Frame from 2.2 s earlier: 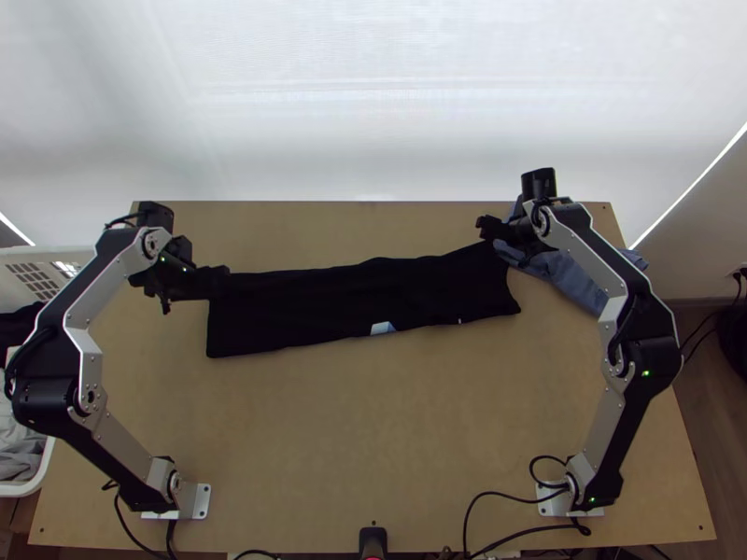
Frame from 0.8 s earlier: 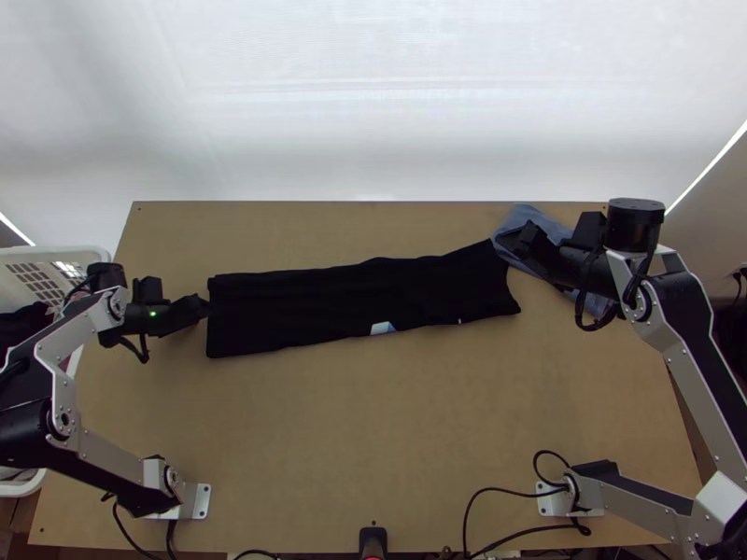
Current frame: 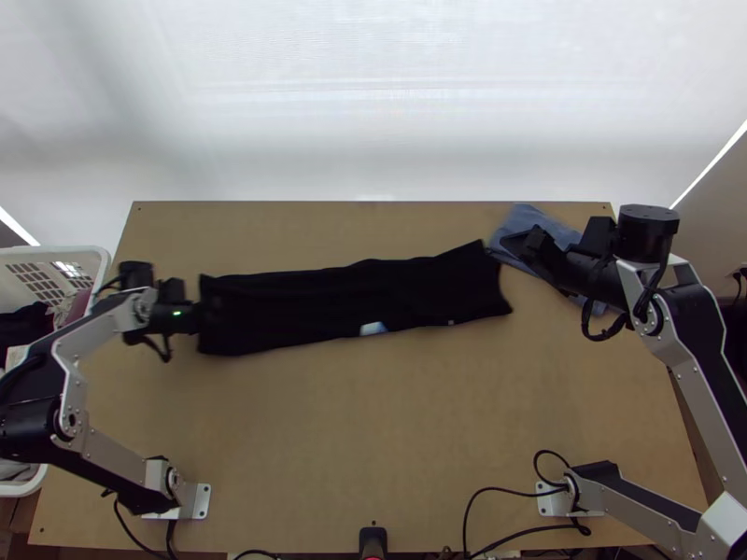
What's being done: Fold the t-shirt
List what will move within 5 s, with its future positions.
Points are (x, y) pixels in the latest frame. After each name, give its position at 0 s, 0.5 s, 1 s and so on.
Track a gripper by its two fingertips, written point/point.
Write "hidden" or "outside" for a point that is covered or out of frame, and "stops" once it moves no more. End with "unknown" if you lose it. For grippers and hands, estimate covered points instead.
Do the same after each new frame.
black t-shirt: (351, 301) (291, 307) (317, 297) (342, 294) (354, 294) (358, 295) stops
robot's left gripper: (223, 317)/(223, 317) (155, 317)/(155, 317) (242, 274)/(242, 274) (318, 265)/(318, 265) (371, 273)/(371, 273) (403, 279)/(403, 279) (407, 209)/(407, 209) (330, 172)/(330, 172) (288, 161)/(288, 161) (270, 159)/(270, 159) (267, 159)/(267, 159)
robot's right gripper: (513, 247)/(513, 247) (511, 254)/(511, 254) (509, 256)/(509, 256) (509, 260)/(509, 260) (507, 258)/(507, 258) (503, 268)/(503, 268) (473, 286)/(473, 286) (429, 265)/(429, 265) (420, 272)/(420, 272) (430, 274)/(430, 274) (423, 278)/(423, 278)

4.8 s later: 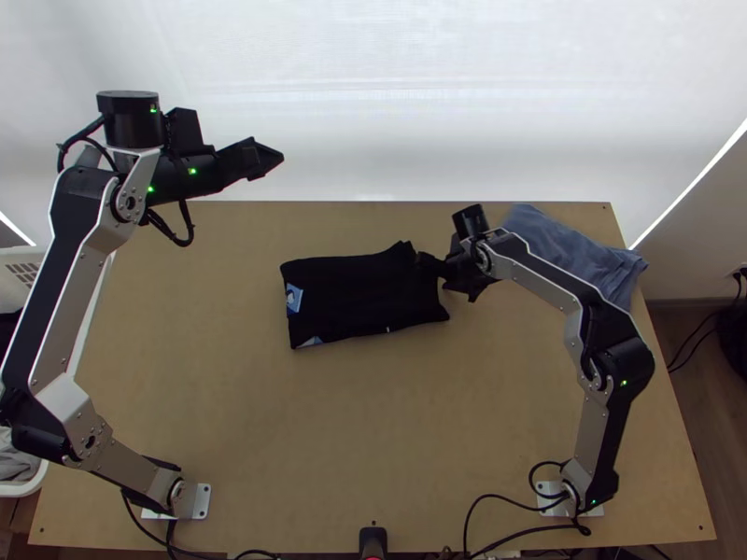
black t-shirt: (361, 295) (360, 294) (347, 296) (420, 230) (500, 181) (549, 165) (551, 198) (555, 216) (560, 231) stops
robot's left gripper: (269, 160)/(269, 160) (257, 157)/(257, 157) (241, 155)/(241, 155) (240, 156)/(240, 156) (233, 156)/(233, 156) (233, 157)/(233, 157) (231, 157)/(231, 157) (232, 157)/(232, 157) (234, 157)/(234, 157) (219, 152)/(219, 152) (205, 148)/(205, 148)
robot's right gripper: (429, 277)/(429, 277) (401, 282)/(401, 282) (386, 285)/(386, 285) (441, 202)/(441, 202) (531, 159)/(531, 159) (562, 142)/(562, 142) (575, 180)/(575, 180) (598, 230)/(598, 230) (674, 246)/(674, 246) (653, 154)/(653, 154) (616, 238)/(616, 238)

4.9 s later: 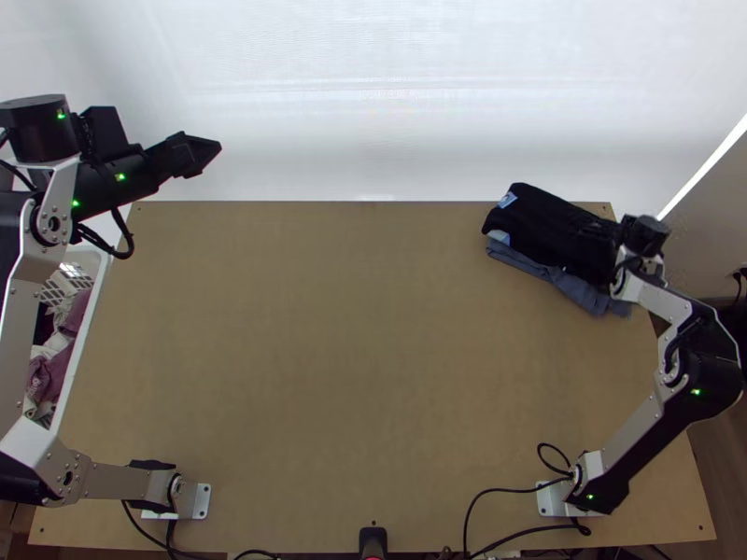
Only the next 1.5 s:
robot's left gripper: (205, 149)/(205, 149) (155, 123)/(155, 123) outside (42, 308)/(42, 308)
robot's right gripper: (616, 229)/(616, 229) (693, 173)/(693, 173) outside (672, 313)/(672, 313)

